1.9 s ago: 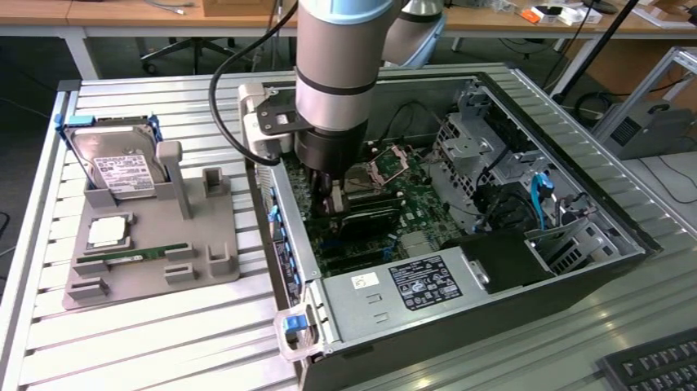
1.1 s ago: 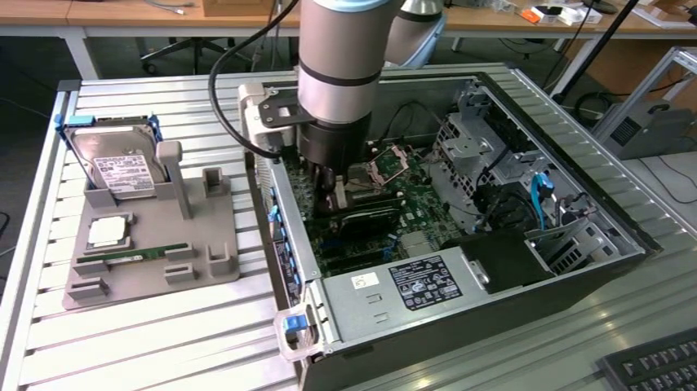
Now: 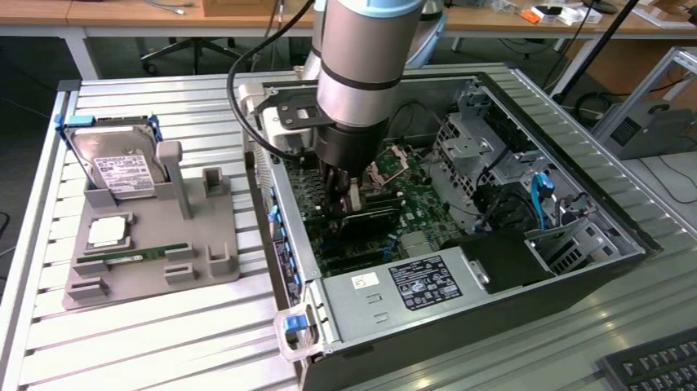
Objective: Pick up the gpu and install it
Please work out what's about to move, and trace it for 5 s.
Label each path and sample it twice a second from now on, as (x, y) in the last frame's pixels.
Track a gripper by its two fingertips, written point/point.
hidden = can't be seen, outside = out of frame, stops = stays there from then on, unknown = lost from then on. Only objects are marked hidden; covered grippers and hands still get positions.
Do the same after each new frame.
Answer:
gripper: (331, 215)/(331, 216) (330, 216)/(330, 216) (329, 217)/(329, 217) (329, 219)/(329, 219) (329, 221)/(329, 221) (331, 215)/(331, 215) (341, 212)/(342, 212) (357, 210)/(357, 210) (367, 208)/(367, 208) (373, 207)/(374, 208) (374, 207)/(374, 207)

